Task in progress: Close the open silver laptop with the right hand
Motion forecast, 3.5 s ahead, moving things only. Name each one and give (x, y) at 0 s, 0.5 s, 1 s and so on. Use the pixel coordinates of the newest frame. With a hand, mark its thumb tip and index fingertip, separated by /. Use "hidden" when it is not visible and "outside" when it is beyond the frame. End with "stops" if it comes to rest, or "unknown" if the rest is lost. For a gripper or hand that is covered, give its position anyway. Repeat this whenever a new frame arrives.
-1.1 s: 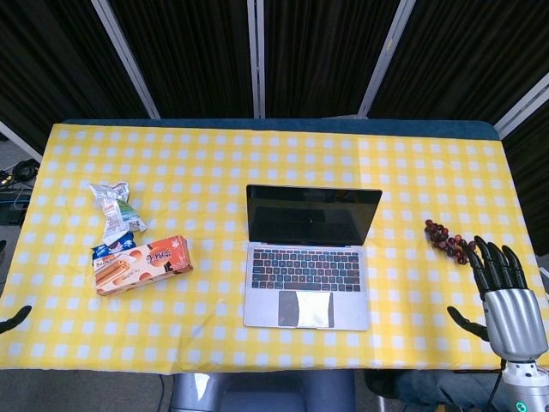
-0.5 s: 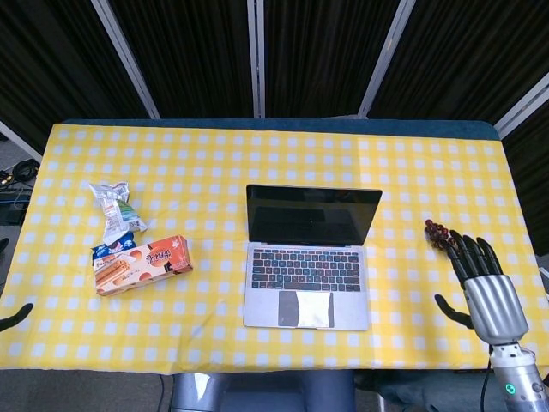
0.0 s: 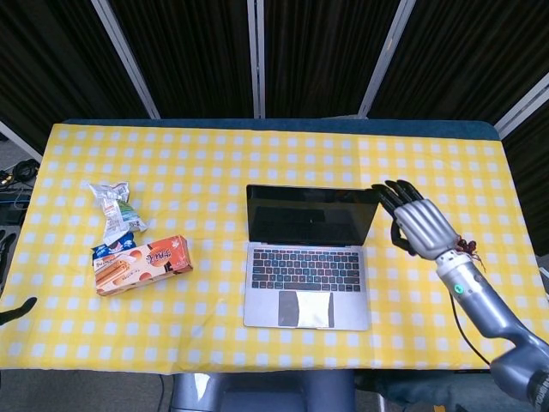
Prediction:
silver laptop: (309, 257) (309, 257) (308, 259) (306, 272) (304, 288) stops
left robot hand: (35, 299)/(14, 234) (30, 294)/(9, 230) (35, 296)/(16, 232) (42, 298)/(26, 235) (46, 300)/(32, 236) (49, 300)/(36, 236) stops
right robot hand: (395, 221)/(367, 190) (351, 201)/(328, 172) (347, 210)/(324, 180) (346, 232)/(320, 201) (341, 274)/(309, 248) (341, 314)/(301, 288) (341, 319)/(311, 303) (349, 307)/(317, 288)

